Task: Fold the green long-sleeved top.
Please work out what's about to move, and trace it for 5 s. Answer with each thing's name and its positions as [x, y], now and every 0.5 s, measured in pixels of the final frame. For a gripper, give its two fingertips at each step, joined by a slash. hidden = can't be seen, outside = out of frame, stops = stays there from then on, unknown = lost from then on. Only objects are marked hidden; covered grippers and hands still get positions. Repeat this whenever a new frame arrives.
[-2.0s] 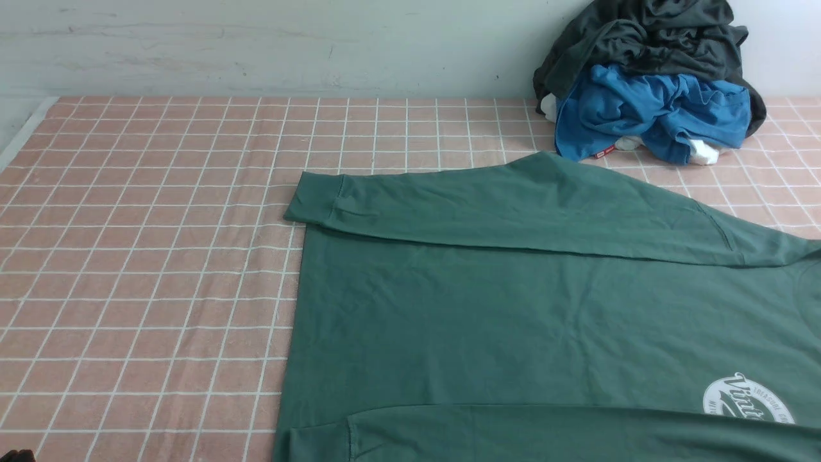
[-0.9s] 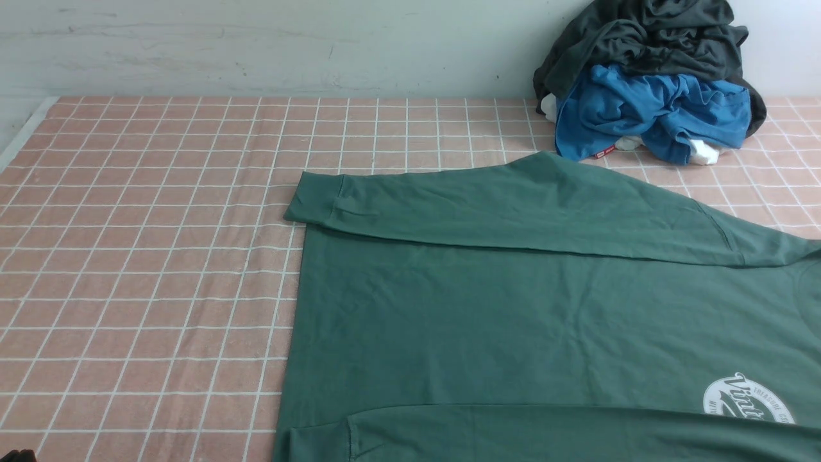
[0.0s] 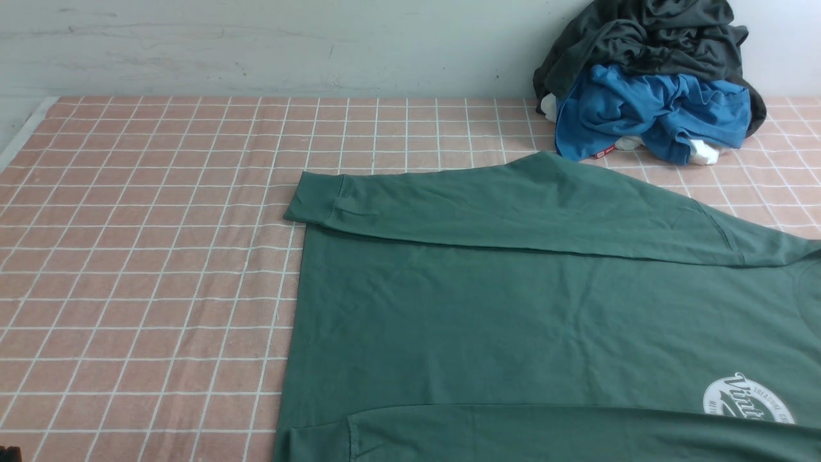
robot's left gripper: outside [32, 445]/[32, 445] [61, 419]/[61, 419] [73, 426]/[73, 426] [73, 426]/[74, 426] [101, 402]/[101, 402] [97, 409]/[97, 409] outside [336, 397]/[359, 448] [352, 442]/outside [372, 404]/[374, 407]
robot's right gripper: outside outside outside outside outside outside outside [788, 437]/[788, 437] [809, 445]/[809, 445] [807, 438]/[807, 438] [806, 435]/[806, 435]

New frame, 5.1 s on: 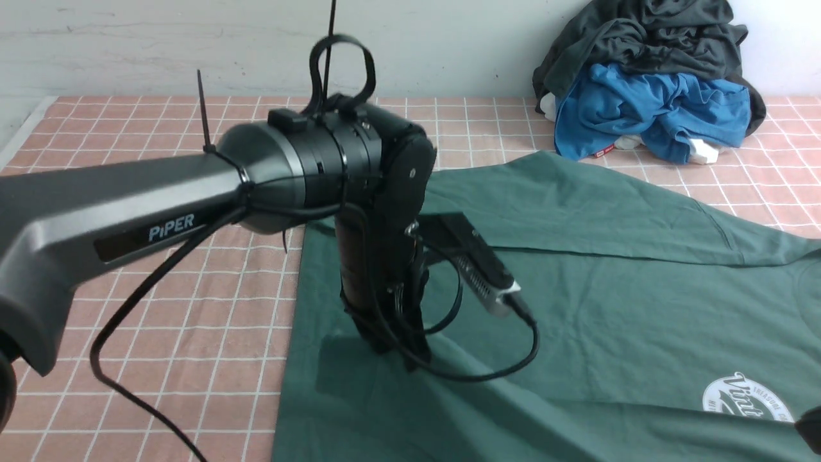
robot's left gripper: [388, 355]/[390, 358] [377, 288]/[379, 291] [338, 220]/[378, 243] [312, 246]/[352, 264] [290, 210]/[333, 221] [284, 215]/[321, 216] [312, 212]/[314, 212] [347, 156]/[349, 156] [357, 218]/[359, 218] [341, 368]/[361, 376] outside
robot's right gripper: [809, 434]/[809, 434] outside outside outside outside outside outside [820, 339]/[820, 339] outside outside outside

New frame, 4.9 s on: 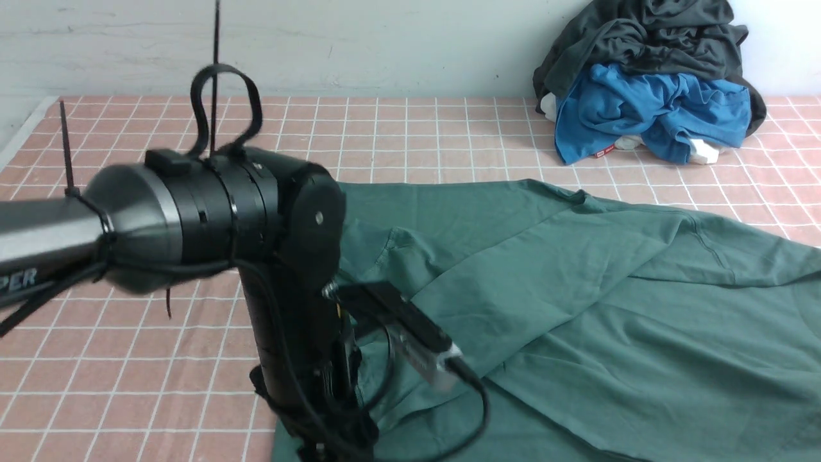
green long-sleeved top: [549, 334] [549, 334] [549, 334] [549, 334] [547, 335] [519, 349] [504, 357] stops
robot's left gripper: [312, 440]/outside outside outside outside outside outside outside outside outside outside outside
robot's right gripper: outside outside outside outside outside outside/[813, 456] outside [792, 453]/[812, 411] [790, 426]/outside outside/[803, 448] outside

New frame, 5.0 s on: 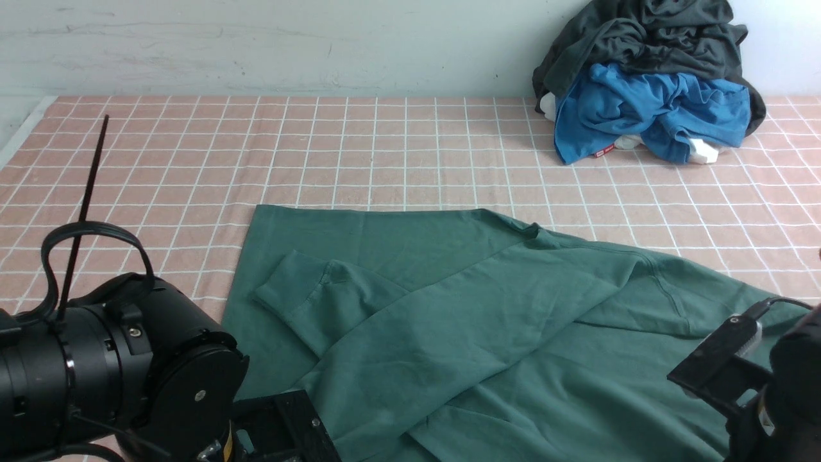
green long-sleeved top: [503, 358] [500, 332] [502, 311] [509, 295] [511, 289] [511, 290] [510, 289] [509, 287] [599, 293] [552, 290] [532, 295]
robot's left gripper: outside [203, 455]/[204, 456] [245, 219]/[246, 220] [273, 211]/[274, 211] [262, 171]/[291, 188] [327, 166]/[354, 178] [372, 193]/[374, 194] [366, 183]/[368, 184] [214, 6]/[216, 7] outside outside
robot's right gripper: outside [786, 414]/[789, 412] [762, 217]/[765, 216] [702, 226]/[712, 224] [715, 204]/[761, 197] [820, 290]/outside [790, 327]/outside [817, 301]/outside outside [488, 165]/[493, 164] [399, 200]/[440, 188]

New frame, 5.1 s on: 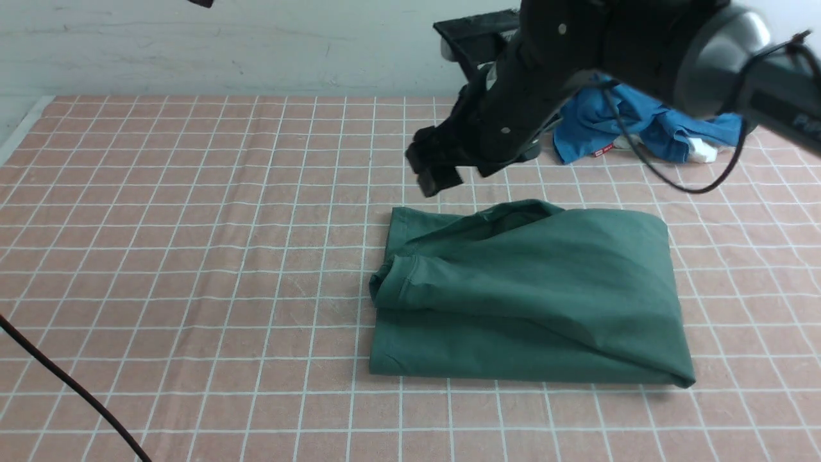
robot's left gripper: outside/[225, 1] [376, 205]/[377, 206] [402, 295]/[404, 296] [369, 149]/[371, 150] [113, 150]/[116, 152] outside outside stops
robot's right gripper: [423, 190]/[470, 171] [598, 248]/[629, 239] [614, 277]/[615, 277] [609, 217]/[637, 211] [705, 80]/[733, 73] outside outside outside outside outside outside

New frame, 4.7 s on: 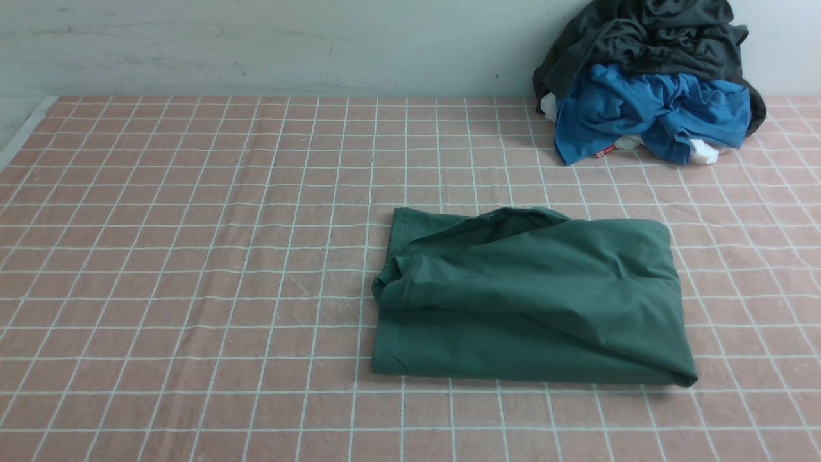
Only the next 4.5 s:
robot's left gripper: outside outside outside outside outside [3, 448]/[6, 448] outside stops

